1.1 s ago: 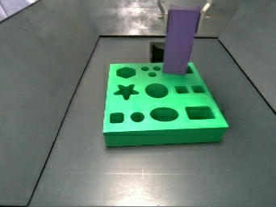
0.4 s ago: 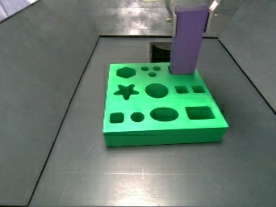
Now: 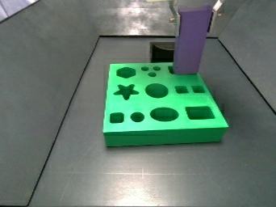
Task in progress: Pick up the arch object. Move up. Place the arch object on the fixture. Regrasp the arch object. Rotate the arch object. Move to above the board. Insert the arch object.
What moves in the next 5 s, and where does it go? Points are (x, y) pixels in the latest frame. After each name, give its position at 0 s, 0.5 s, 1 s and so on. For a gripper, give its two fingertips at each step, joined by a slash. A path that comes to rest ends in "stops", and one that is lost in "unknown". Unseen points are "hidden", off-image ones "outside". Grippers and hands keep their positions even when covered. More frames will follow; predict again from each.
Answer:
purple arch block: (191, 40) (191, 39) (189, 39) (188, 39) (190, 35) (195, 32) (194, 35) (187, 39) (185, 38) (184, 45) (182, 53)
gripper: (202, 33)/(185, 35) (201, 32)/(184, 34) (199, 33)/(182, 34) (199, 34)/(182, 36) (199, 25)/(182, 26) (205, 25)/(187, 27) (204, 28)/(187, 30) (198, 33)/(181, 34) (196, 31)/(180, 33) (193, 34)/(176, 35) (191, 46)/(175, 47)

